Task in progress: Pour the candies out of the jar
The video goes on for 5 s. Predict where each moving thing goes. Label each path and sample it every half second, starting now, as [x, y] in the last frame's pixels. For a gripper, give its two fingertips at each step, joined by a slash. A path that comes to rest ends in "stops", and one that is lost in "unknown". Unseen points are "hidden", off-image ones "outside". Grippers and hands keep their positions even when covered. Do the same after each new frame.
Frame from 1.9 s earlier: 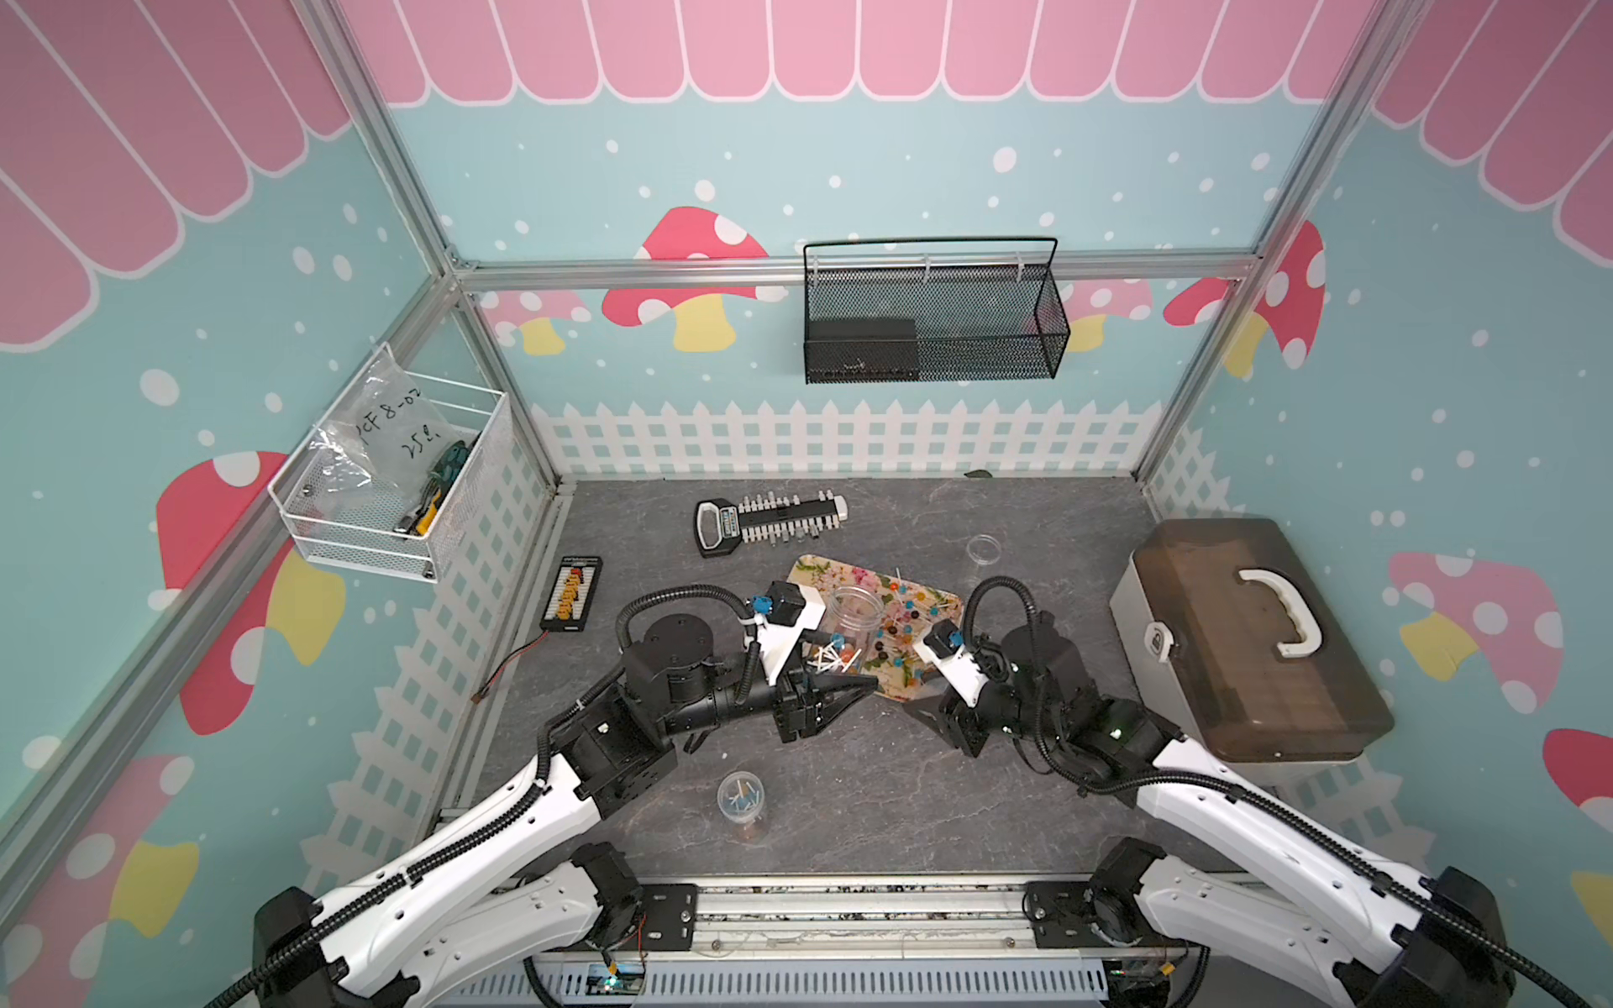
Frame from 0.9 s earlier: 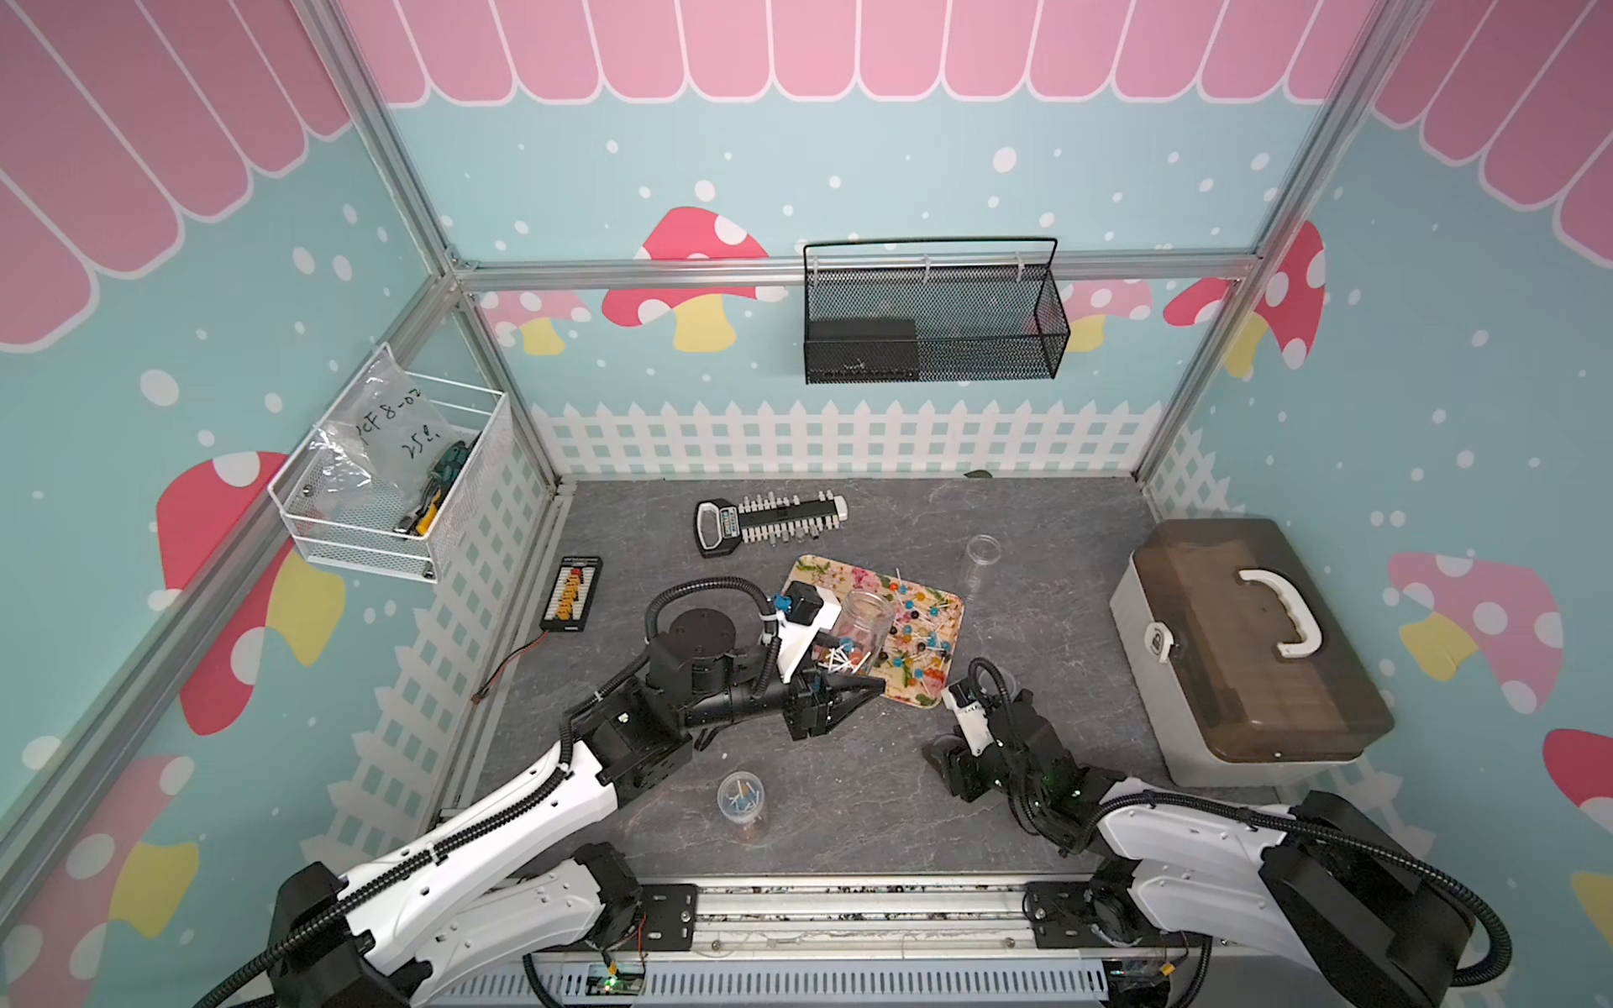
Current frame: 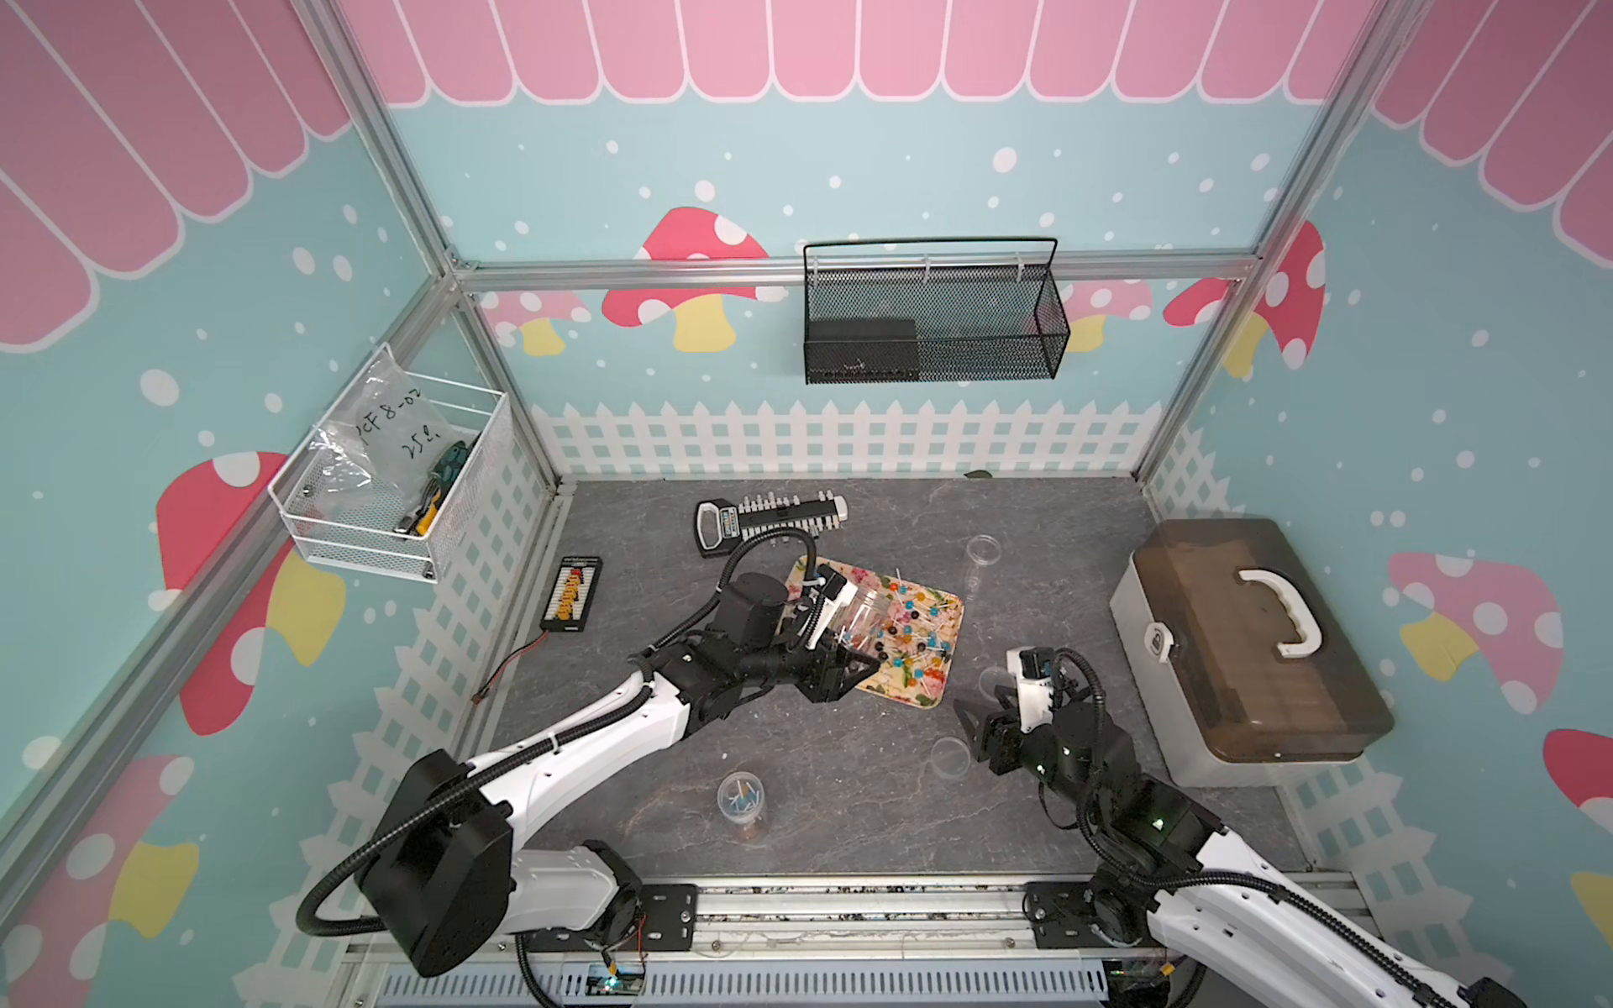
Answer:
clear plastic candy jar: [857, 620] [842, 612] [833, 606] [830, 615] [829, 622] [826, 628] [822, 630] [822, 630] [814, 630] [810, 623] [812, 612]
robot's left gripper: [853, 645]/[876, 665] [829, 663]/[856, 678] [810, 662]/[838, 681] [804, 645]/[822, 674] [799, 622]/[808, 654] [801, 625]/[804, 658] [799, 620]/[797, 653] [799, 618]/[793, 649] [791, 616]/[785, 647] [771, 606]/[765, 638] [792, 587]/[786, 619]

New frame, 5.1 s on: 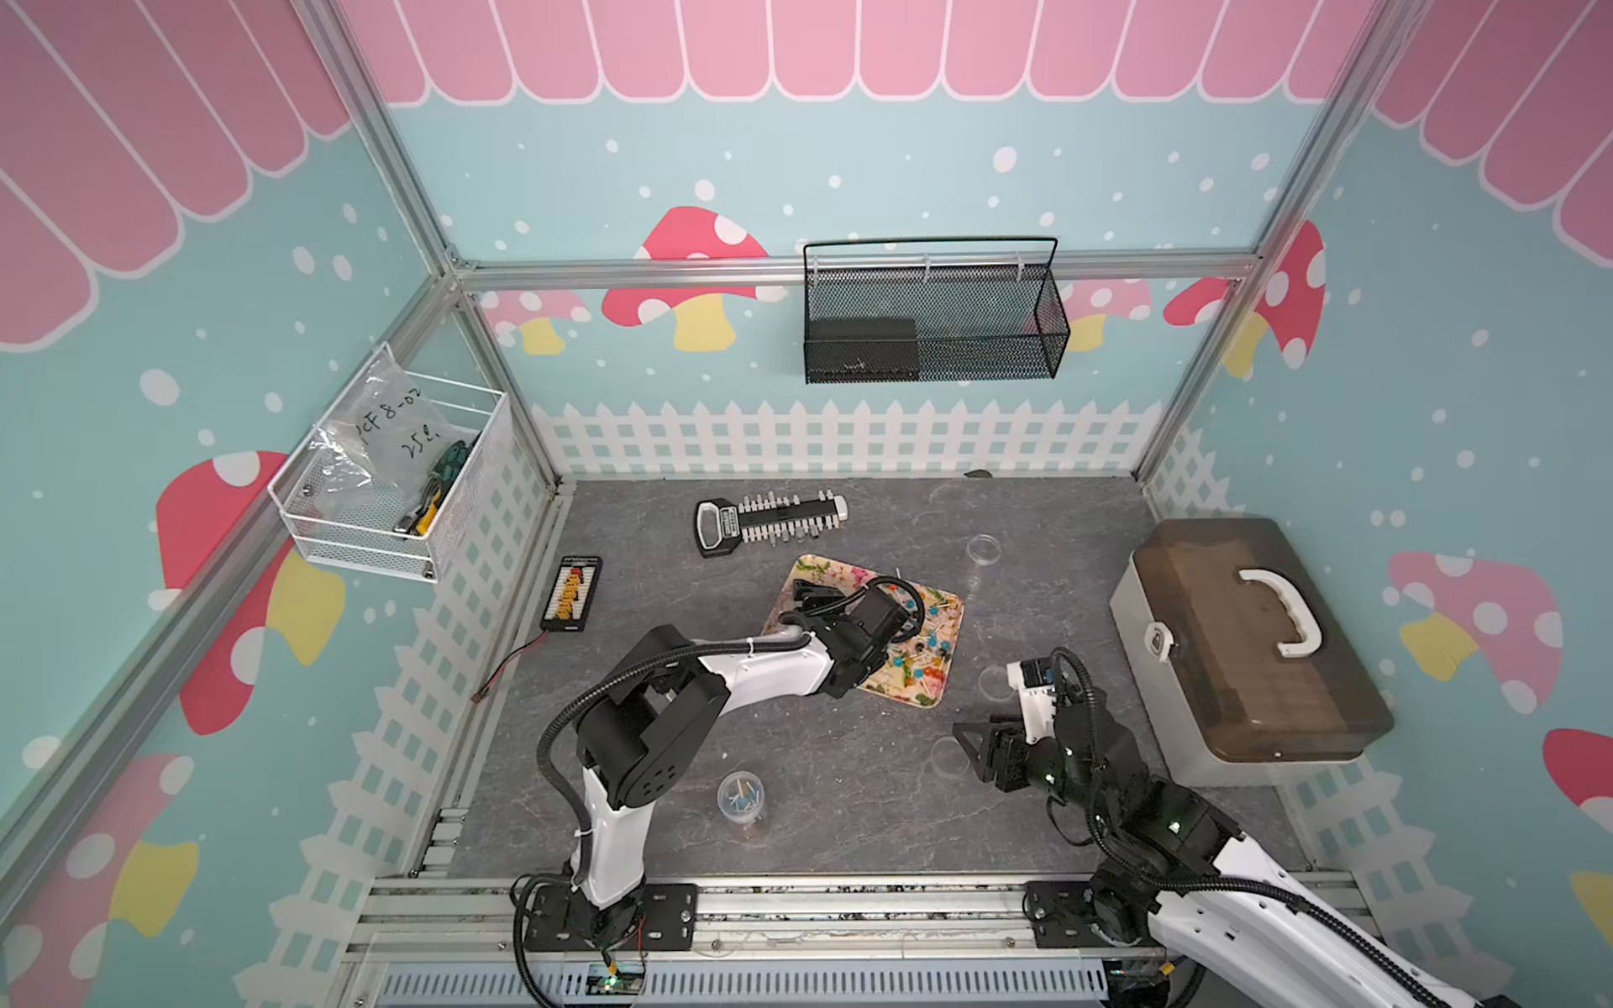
clear plastic candy jar: [817, 607] [820, 604] [806, 604] [802, 601] [812, 601] [820, 601] [821, 584] [819, 579] [808, 592] [804, 573] [814, 567]
robot's left gripper: [798, 582]/[792, 613] [802, 579]/[795, 609] [783, 570]/[774, 600] [784, 568]/[770, 596] [802, 569]/[785, 595] [806, 581]/[789, 606] [803, 552]/[788, 578] [799, 548]/[784, 575] [784, 576]/[767, 602] [785, 551]/[771, 579] [771, 551]/[790, 588]
robot's right gripper: [953, 729]/[986, 723] [957, 731]/[989, 725] [958, 735]/[990, 729] [943, 751]/[973, 741] [948, 751]/[976, 740] [951, 755]/[979, 745] [951, 756]/[979, 746] [951, 755]/[980, 746] [953, 755]/[981, 746] [956, 756]/[984, 747] [924, 662]/[953, 645]

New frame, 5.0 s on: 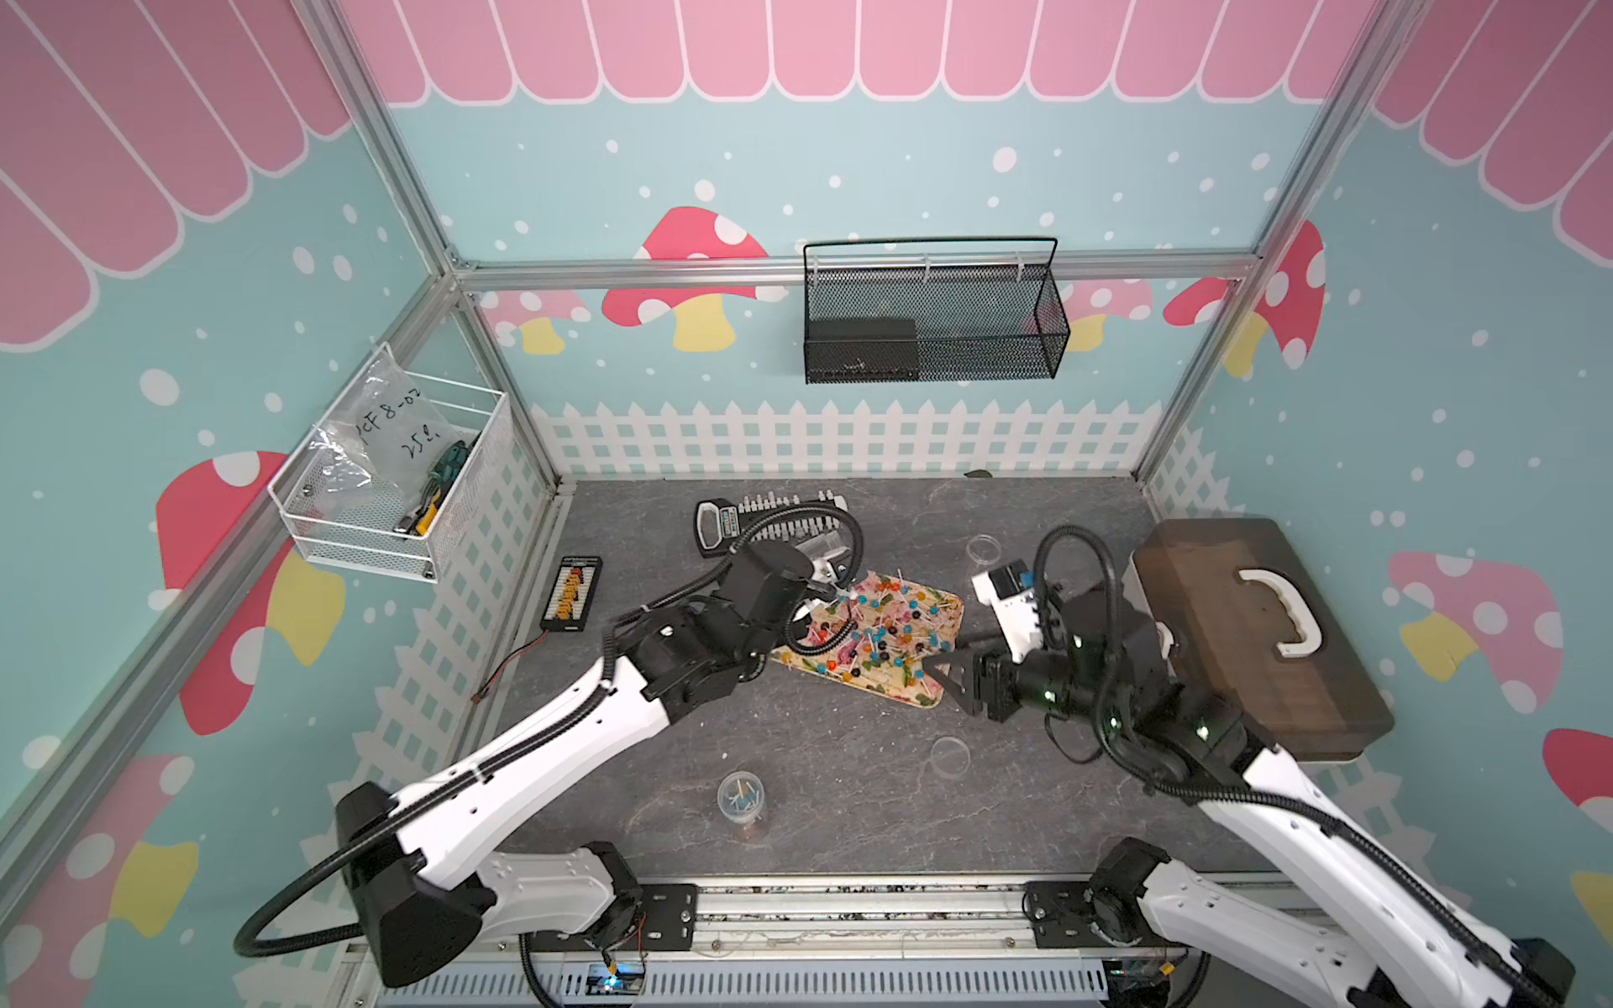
clear plastic candy jar: [814, 567] [809, 630] [832, 635] [840, 644] [842, 648] [850, 640] [880, 603] [910, 566] [927, 544] stops
robot's left gripper: [771, 551]/[790, 588] [796, 635]/[818, 676] [814, 645]/[833, 687] [817, 651]/[836, 692] [817, 655]/[835, 697] [804, 633]/[840, 706] [770, 635]/[813, 706] [773, 648]/[815, 718] [775, 652]/[818, 720] [775, 652]/[818, 719] [732, 626]/[795, 664]
robot's right gripper: [924, 662]/[953, 645] [887, 583]/[898, 565] [876, 614]/[881, 605] [860, 628]/[865, 622] [855, 630]/[856, 629] [861, 624]/[862, 623] [901, 541]/[902, 540] [942, 521]/[943, 520] [939, 531]/[941, 530] [939, 528]/[949, 522] [938, 504]/[949, 498]

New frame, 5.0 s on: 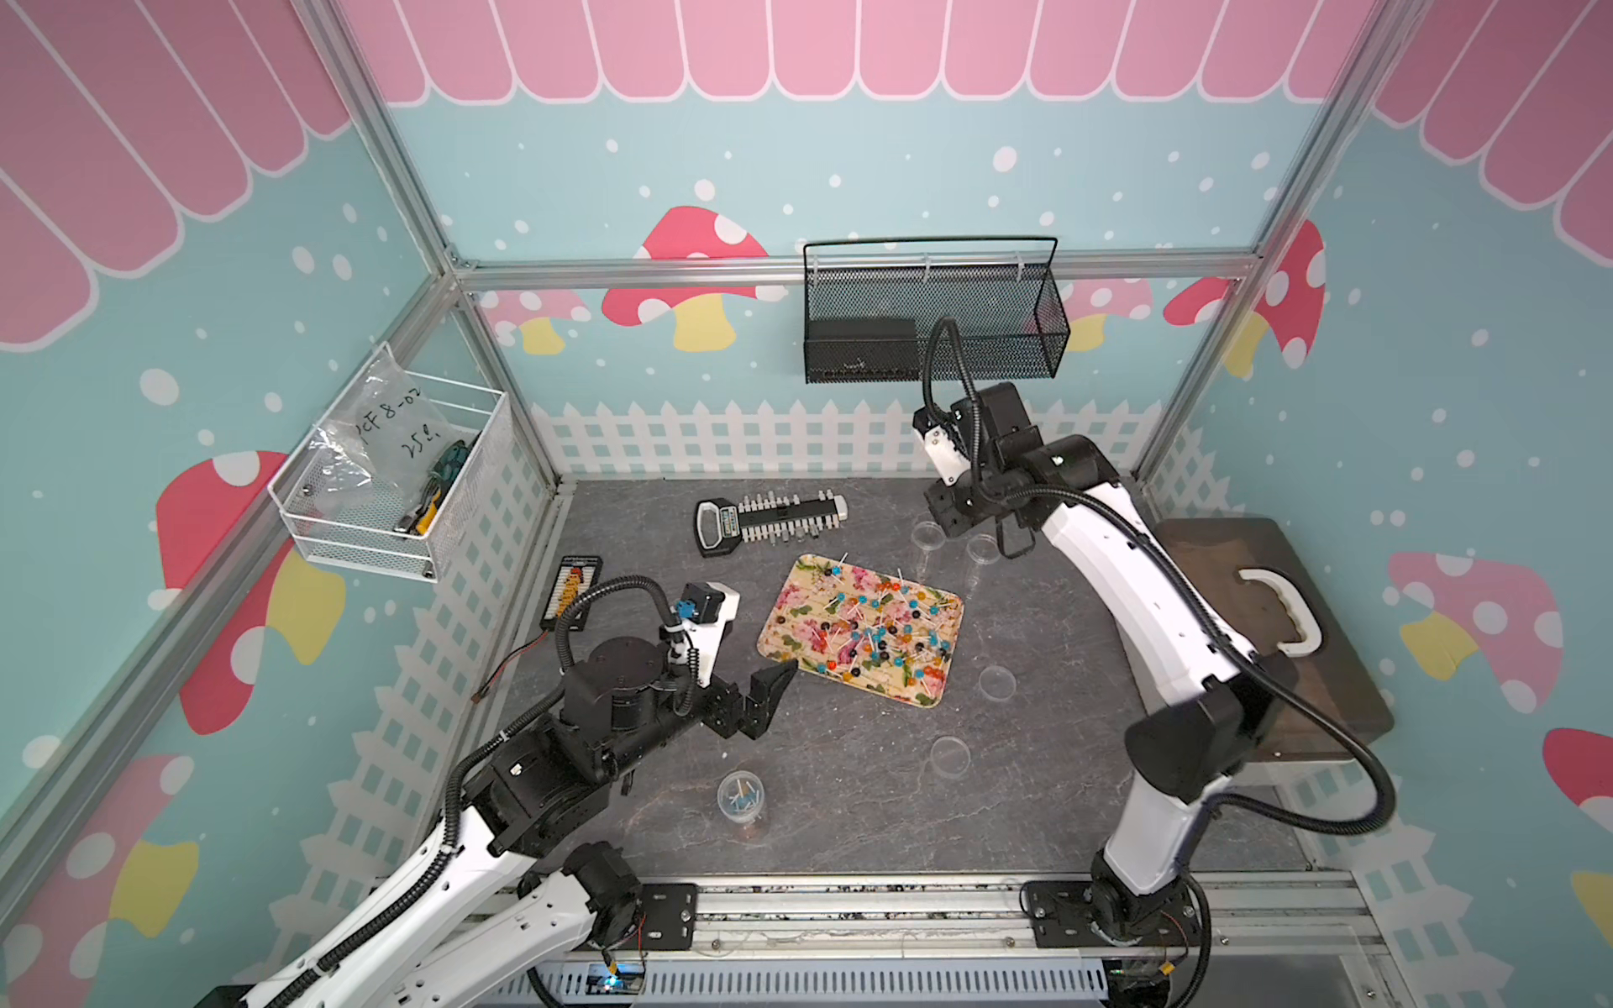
clear plastic candy jar with lid: [741, 801] [741, 801] [741, 801] [741, 801] [736, 801] [775, 699] [825, 599] stops
robot's left gripper: [732, 626]/[795, 664] [674, 652]/[717, 621] [677, 676]/[708, 636] [678, 678]/[706, 637] [678, 679]/[706, 637] [672, 662]/[705, 625] [706, 589]/[751, 616] [809, 619]/[837, 686] [837, 617]/[856, 669] [841, 624]/[856, 666] [833, 618]/[852, 655]
robot's right gripper: [938, 504]/[949, 497] [847, 686]/[857, 671] [787, 808]/[802, 750] [737, 840]/[752, 770] [716, 827]/[728, 778] [752, 758]/[765, 723] [812, 575]/[824, 544] [820, 594]/[823, 566] [826, 600]/[828, 573] [825, 600]/[827, 573] [842, 590]/[858, 551]

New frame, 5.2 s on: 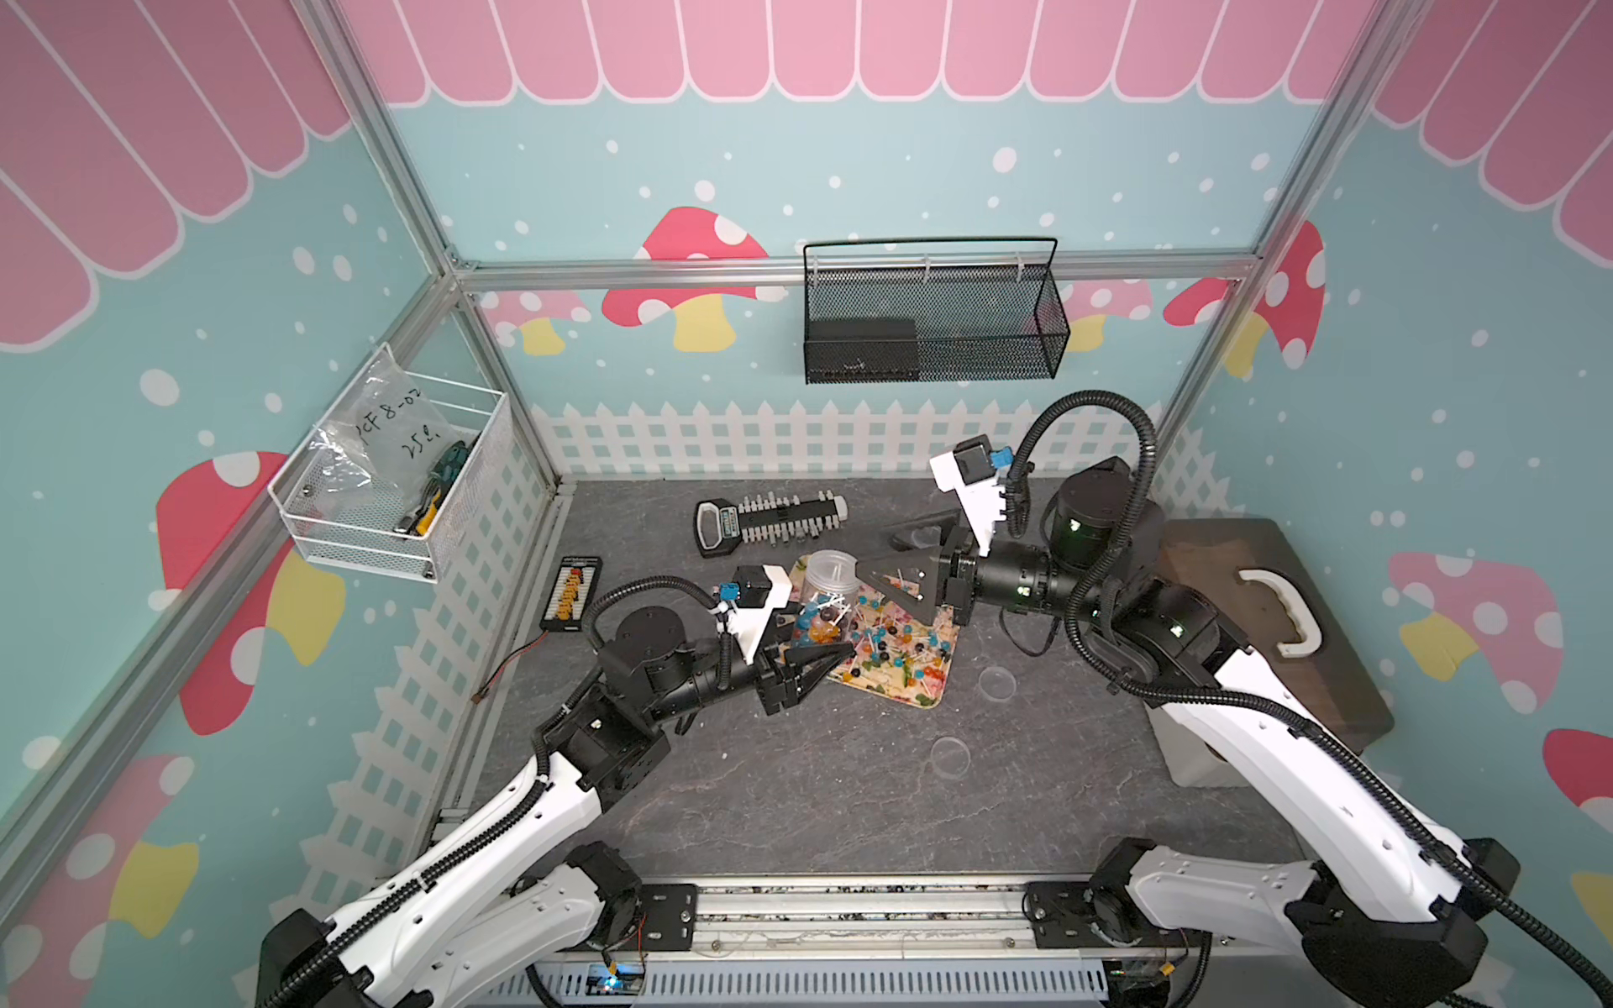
robot's right gripper: [857, 567]/[878, 538] [815, 570]/[843, 550] [812, 567]/[831, 551] [832, 595]/[829, 562] [844, 611]/[825, 555] [851, 559]/[866, 522] [840, 573]/[860, 542] [823, 581]/[844, 552] [802, 576]/[819, 551] [808, 590]/[812, 560] [821, 610]/[811, 566]

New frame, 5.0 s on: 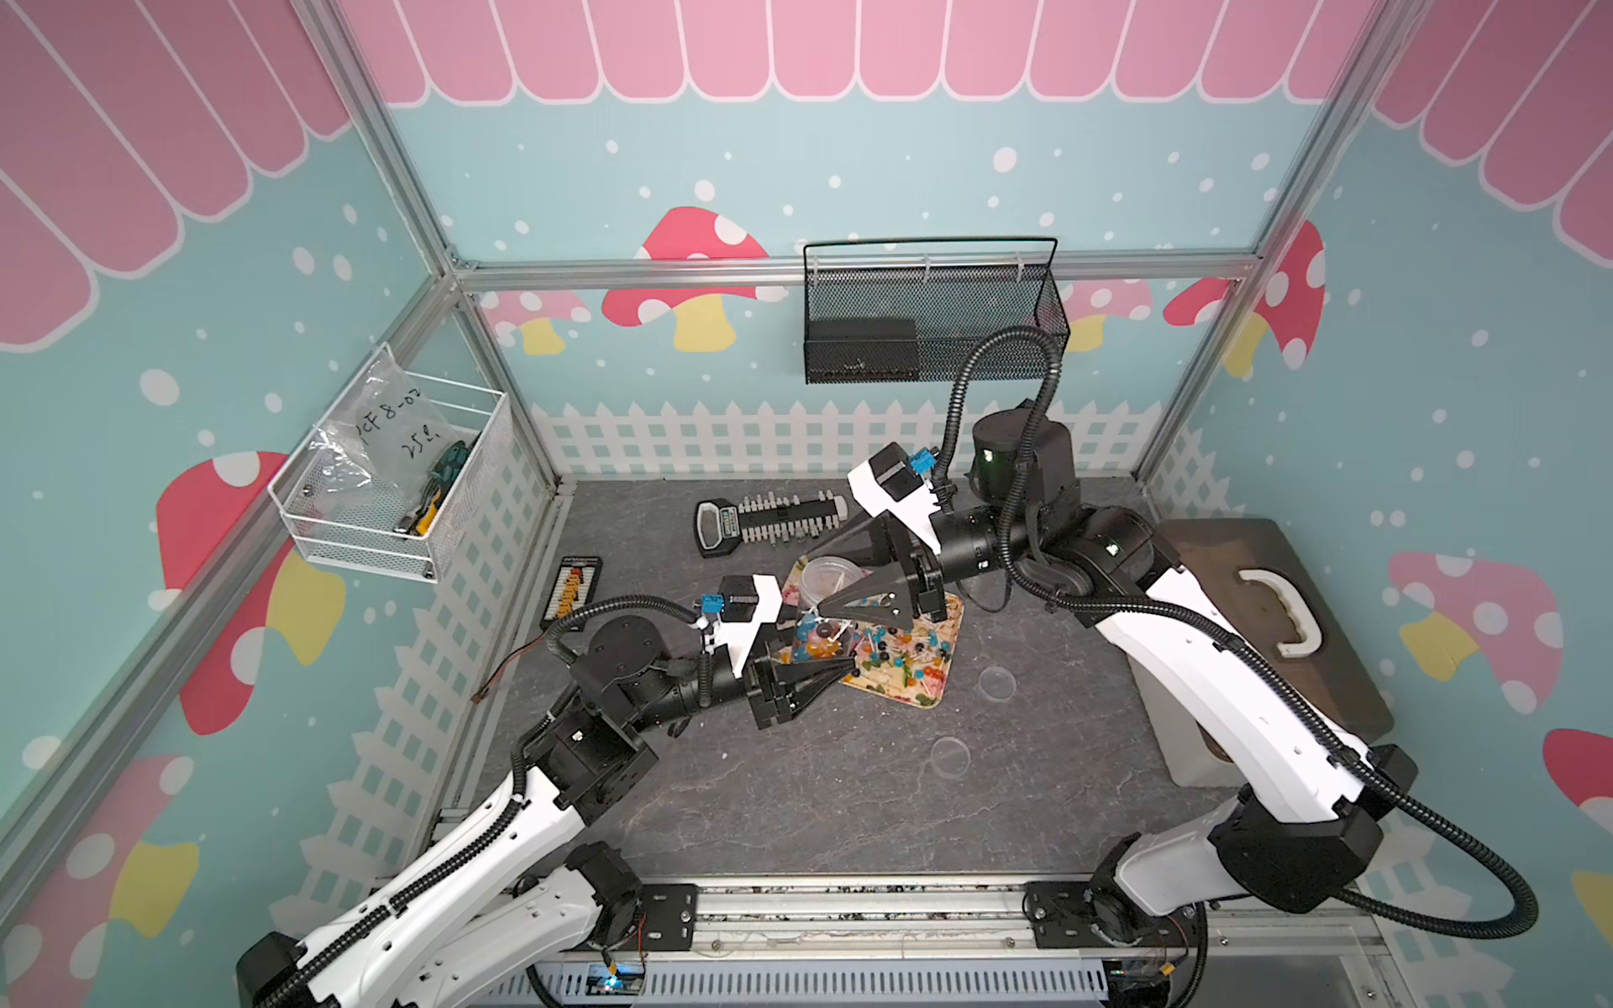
robot's right gripper: [821, 610]/[811, 566] [844, 614]/[841, 551] [848, 571]/[868, 532] [831, 579]/[853, 546] [805, 582]/[832, 552] [806, 586]/[836, 561] [817, 588]/[829, 562] [827, 617]/[821, 573] [841, 601]/[852, 545] [804, 587]/[827, 553] [806, 592]/[818, 563]

